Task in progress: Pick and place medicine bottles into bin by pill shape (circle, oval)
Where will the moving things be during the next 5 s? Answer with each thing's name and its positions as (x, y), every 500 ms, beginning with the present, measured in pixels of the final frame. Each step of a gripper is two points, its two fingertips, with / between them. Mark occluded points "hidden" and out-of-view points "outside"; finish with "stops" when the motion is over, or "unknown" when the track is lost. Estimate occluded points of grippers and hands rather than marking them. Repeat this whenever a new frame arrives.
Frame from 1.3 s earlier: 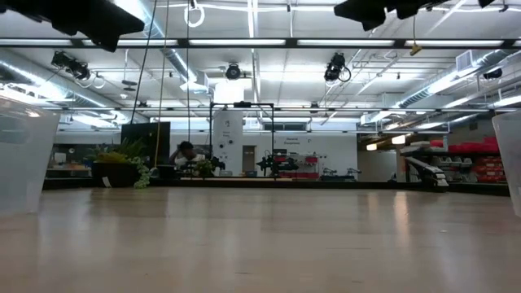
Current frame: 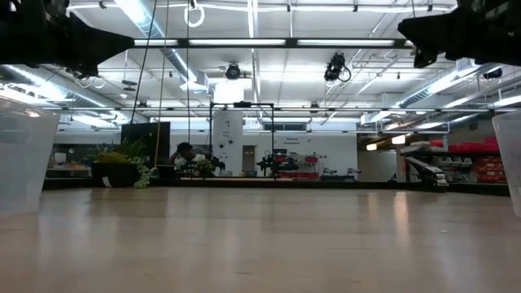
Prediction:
robot's left gripper: (134, 41)/(134, 41) (136, 70)/(136, 69) (136, 74)/(135, 72) stops
robot's right gripper: (400, 24)/(397, 27) (403, 48)/(399, 51) (402, 44)/(399, 48) stops

